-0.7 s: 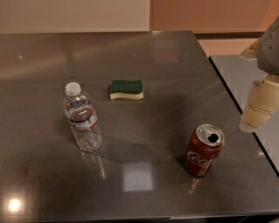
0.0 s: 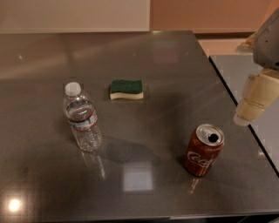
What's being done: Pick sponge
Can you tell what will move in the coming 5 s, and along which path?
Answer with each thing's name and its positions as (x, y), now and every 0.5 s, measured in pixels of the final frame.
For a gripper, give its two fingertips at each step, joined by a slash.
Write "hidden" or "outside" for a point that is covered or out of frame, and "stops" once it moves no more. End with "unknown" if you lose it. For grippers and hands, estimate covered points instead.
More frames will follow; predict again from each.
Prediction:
green and yellow sponge: (126, 89) (126, 89) (126, 89) (126, 89) (126, 89) (126, 89) (126, 89) (126, 89) (128, 90) (131, 88) (134, 76)
robot gripper: (240, 122)/(237, 50) (214, 107)/(212, 42) (189, 93)/(187, 34) (162, 94)/(161, 40) (140, 98)/(141, 50) (129, 101)/(130, 59) (123, 106)/(124, 68) (123, 108)/(124, 72) (124, 103)/(125, 79) (127, 95)/(127, 81) (130, 84)/(130, 70)

